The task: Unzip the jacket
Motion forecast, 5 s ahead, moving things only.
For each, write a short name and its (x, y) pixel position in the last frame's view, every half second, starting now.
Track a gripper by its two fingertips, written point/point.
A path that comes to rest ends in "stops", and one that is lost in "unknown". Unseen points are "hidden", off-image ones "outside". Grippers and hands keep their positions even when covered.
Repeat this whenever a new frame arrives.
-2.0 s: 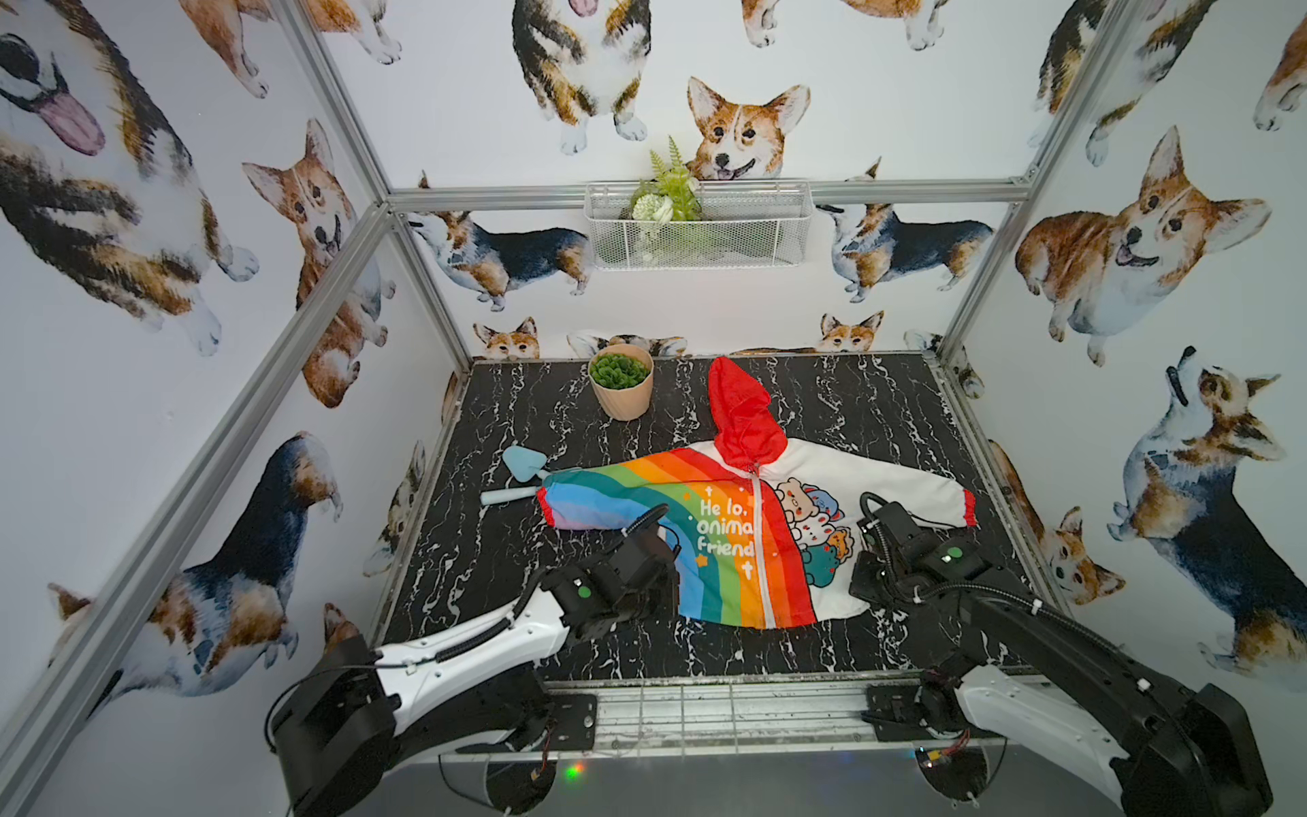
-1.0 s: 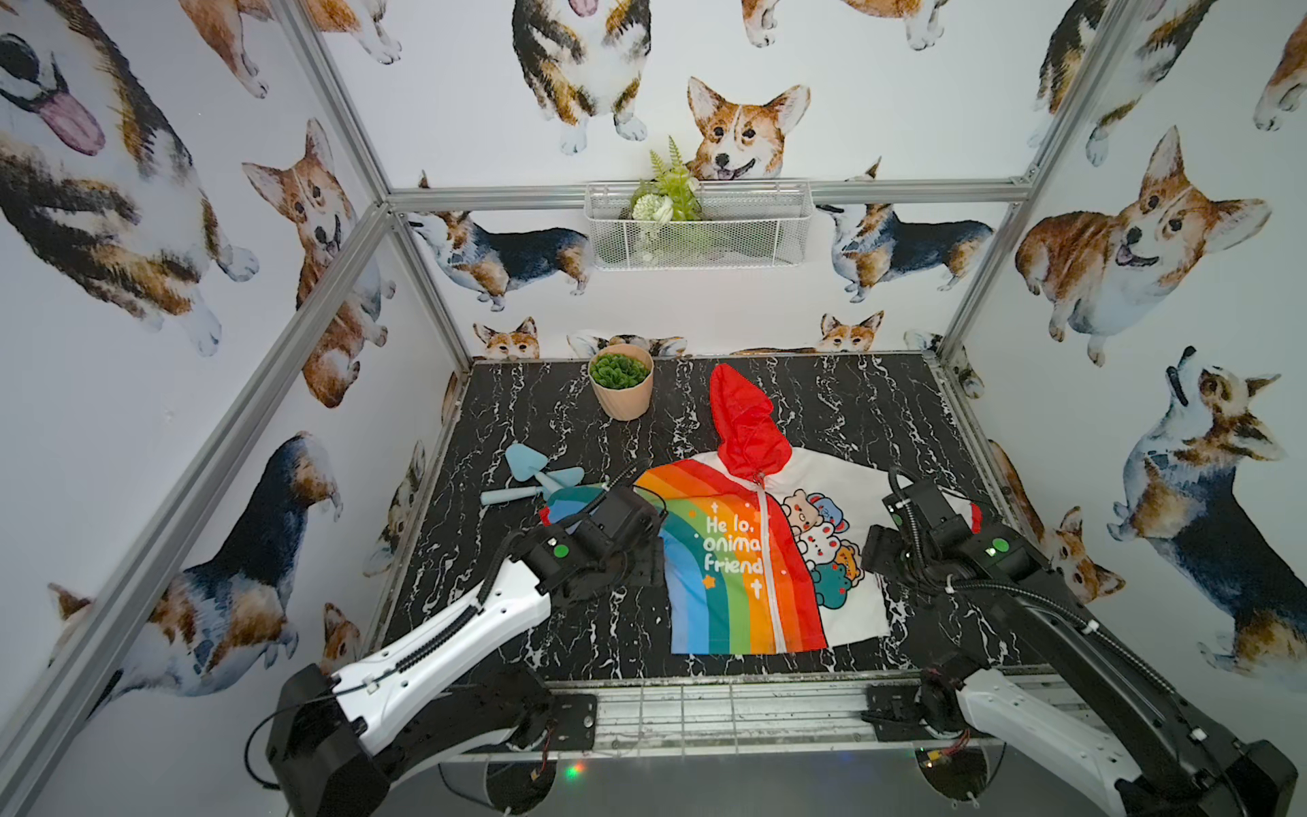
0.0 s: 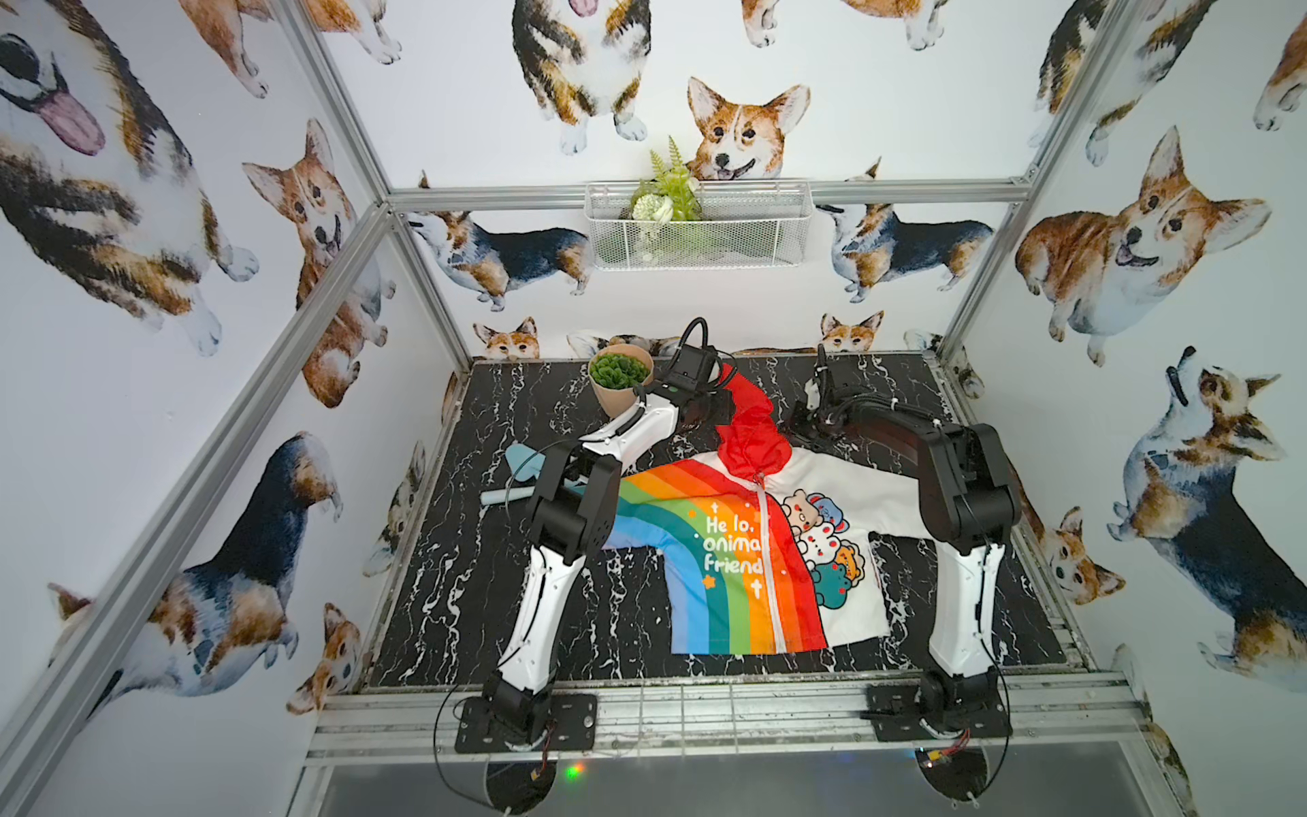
robot's left gripper: (718, 408)/(736, 408) (722, 403)/(741, 404) (725, 406)/(743, 407) (722, 408)/(755, 413) (720, 401)/(750, 407) (722, 396)/(733, 398) (729, 383)/(729, 383) (733, 364)/(733, 364) (729, 372)/(729, 372) stops
robot's right gripper: (780, 429)/(789, 434) (759, 409)/(774, 417) (766, 408)/(766, 408) (765, 390)/(765, 390) (764, 383)/(764, 383) (764, 380)/(764, 380) (768, 377)/(768, 377) (778, 367)/(778, 367) (781, 378)/(792, 383) (769, 387)/(787, 395) (763, 398)/(768, 401)

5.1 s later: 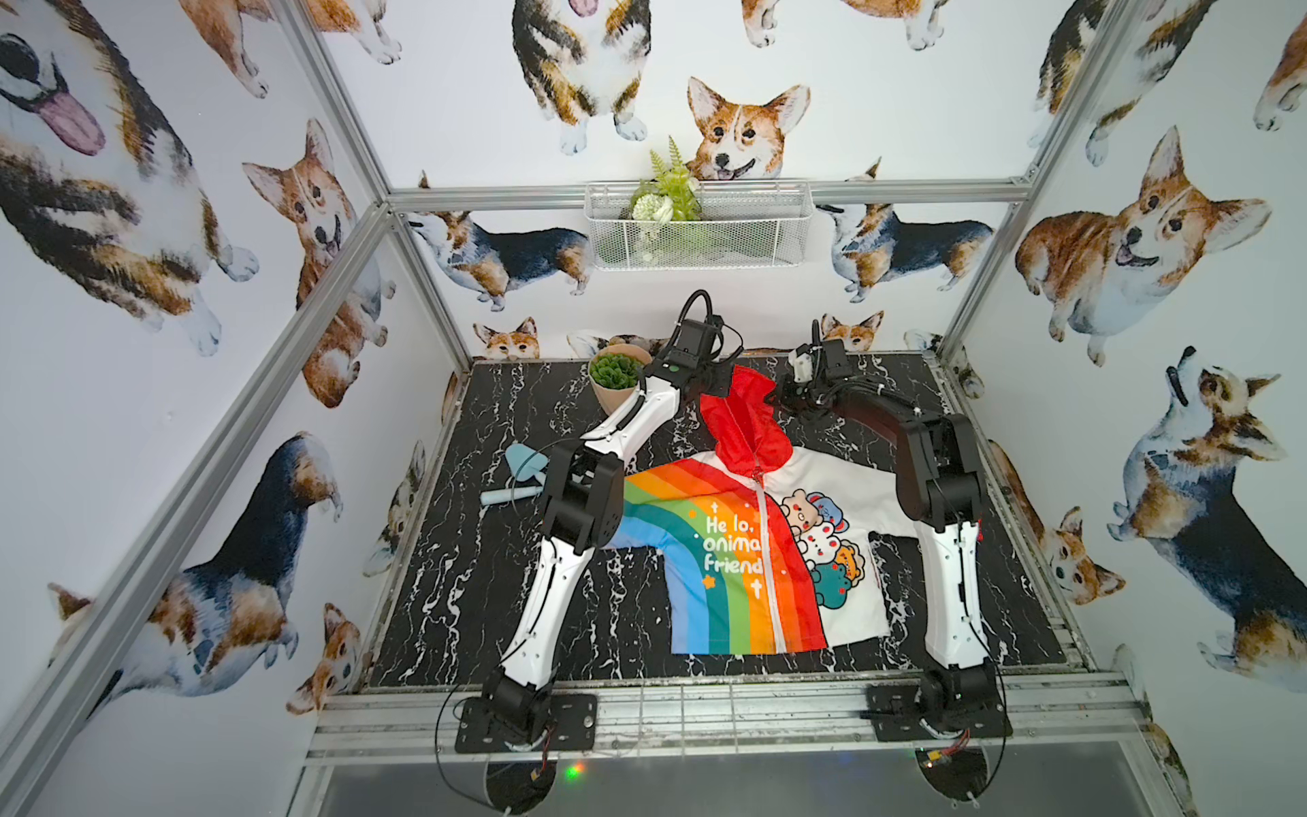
robot's left gripper: (723, 373)/(723, 373) (717, 376)/(717, 376) (712, 402)/(712, 402) (695, 407)/(727, 412) (726, 386)/(730, 386) (714, 403)/(716, 403) (700, 387)/(726, 386) (716, 458)/(727, 459) (715, 489)/(726, 490) (717, 492)/(728, 493) (715, 455)/(730, 456)
robot's right gripper: (766, 398)/(768, 399) (792, 397)/(799, 399) (792, 408)/(800, 410) (789, 412)/(808, 419) (771, 397)/(774, 399) (773, 408)/(776, 410) (781, 399)/(794, 404) (816, 488)/(826, 493) (822, 519)/(827, 520) (818, 500)/(823, 502) (788, 484)/(800, 487)

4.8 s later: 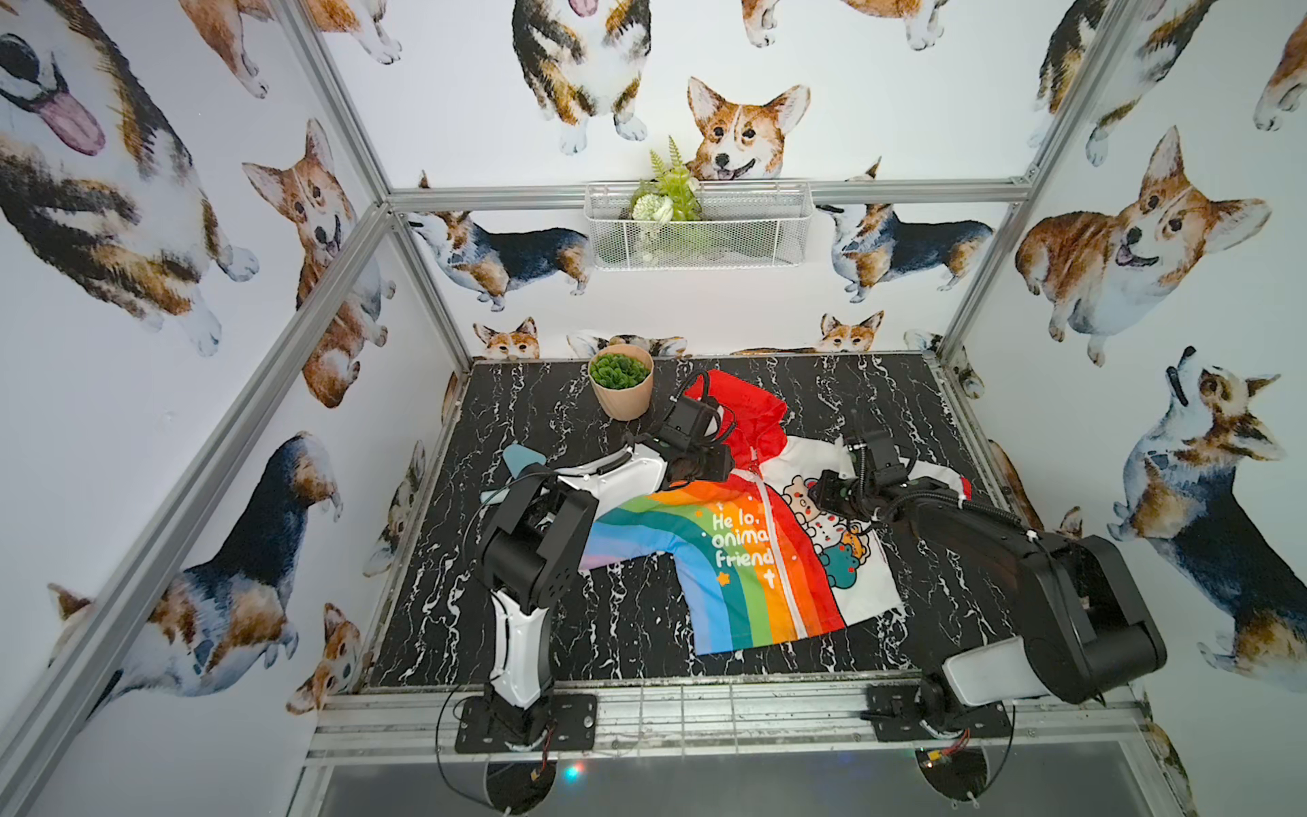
robot's left gripper: (718, 462)/(733, 464) (699, 450)/(716, 448) (693, 449)/(709, 447) (701, 448)/(717, 446) (736, 450)/(753, 450) (747, 453)/(763, 452) (749, 453)/(765, 452) (749, 451)/(758, 451) (749, 452)/(749, 452) (748, 456)/(750, 456) (744, 445)/(762, 447)
robot's right gripper: (809, 492)/(819, 495) (754, 468)/(771, 468) (754, 474)/(766, 473) (766, 474)/(766, 474) (766, 472)/(766, 472) (764, 471)/(764, 472) (763, 471)/(763, 471) (763, 472)/(763, 472) (764, 472)/(764, 472) (767, 464)/(774, 467) (779, 465)/(786, 468)

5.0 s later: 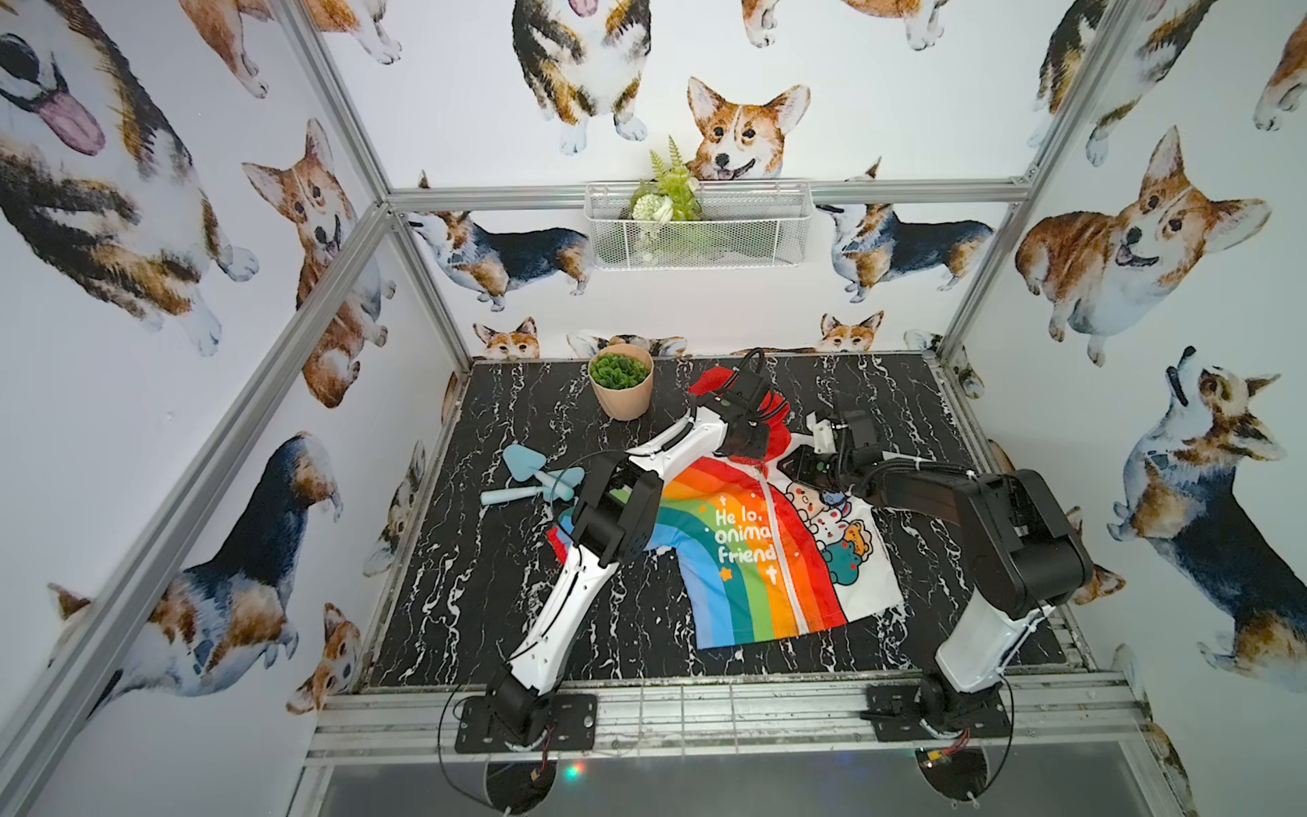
robot's right gripper: (779, 465)/(786, 468) (781, 467)/(787, 470) (782, 470)/(787, 472) (783, 471)/(788, 473) (772, 470)/(778, 472) (753, 469)/(760, 470) (745, 468)/(756, 469) (746, 468)/(756, 470) (753, 470)/(757, 470) stops

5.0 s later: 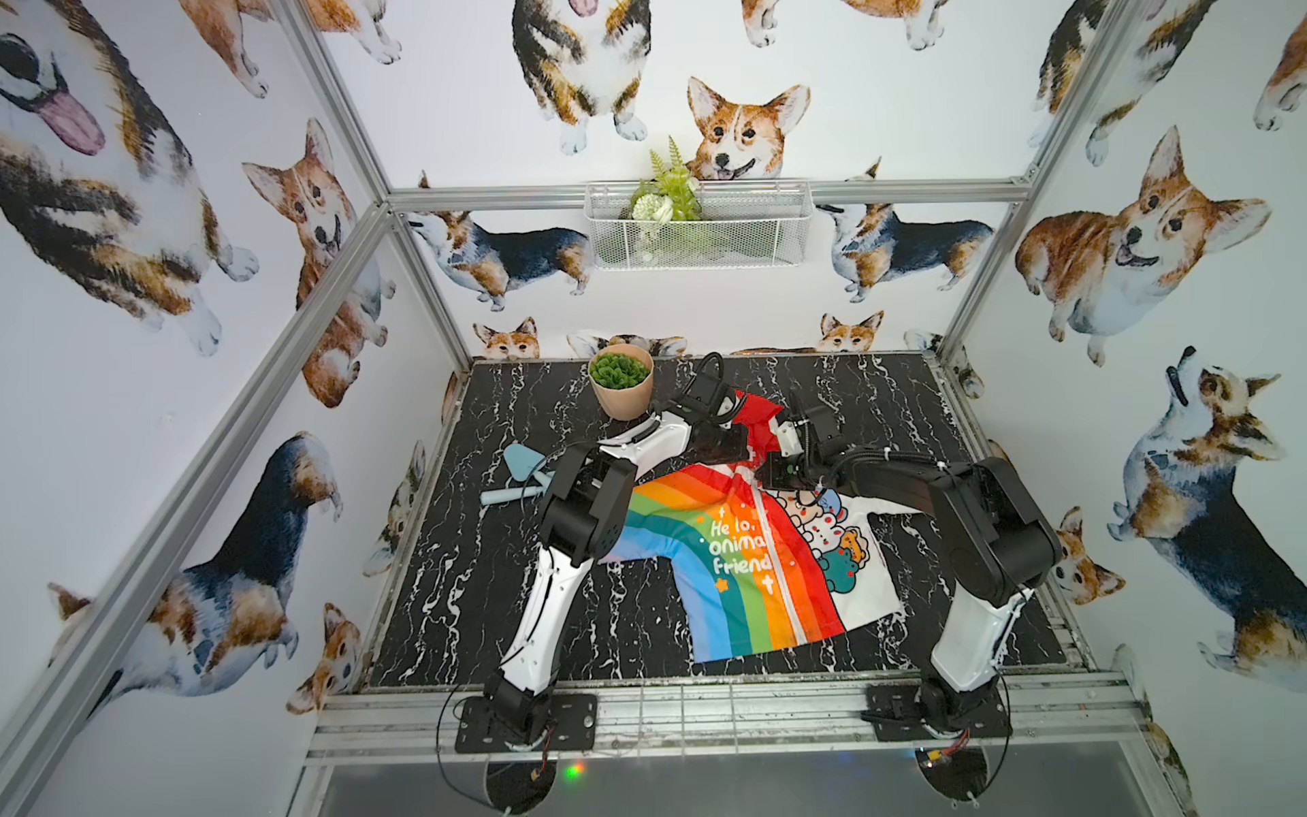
robot's right gripper: (758, 476)/(758, 476) (756, 477)/(756, 477) (760, 479)/(760, 479) (768, 467)/(774, 467) (757, 478)/(768, 480) (752, 480)/(761, 482) (751, 477)/(757, 478) (755, 475)/(758, 476) (757, 476)/(757, 476) (758, 491)/(758, 491) (763, 507)/(763, 507)

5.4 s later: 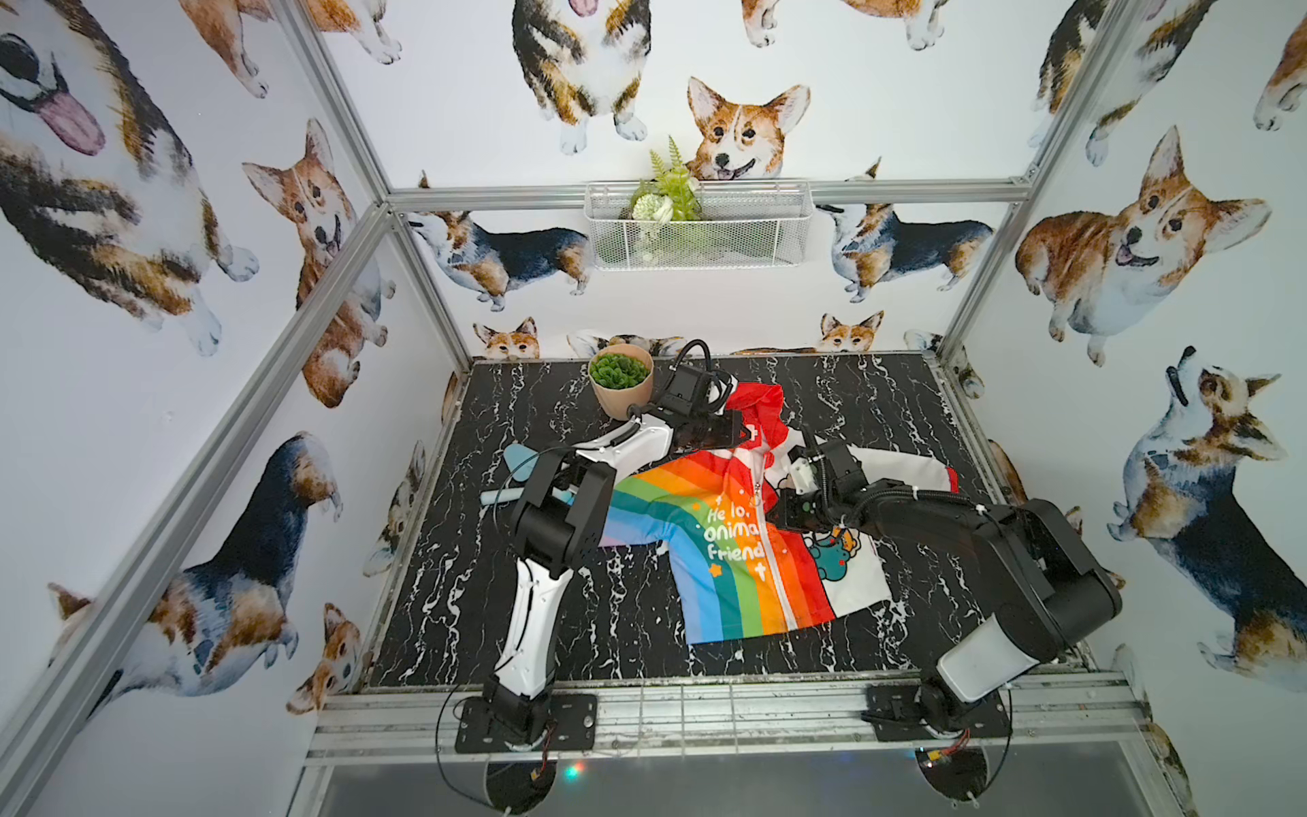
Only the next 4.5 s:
robot's right gripper: (768, 517)/(768, 517) (761, 510)/(773, 512) (749, 498)/(763, 501) (752, 496)/(759, 498) (754, 499)/(754, 499) (755, 498)/(755, 498) (762, 511)/(762, 511) (768, 524)/(768, 524) (770, 536)/(770, 536) (776, 548)/(776, 548)

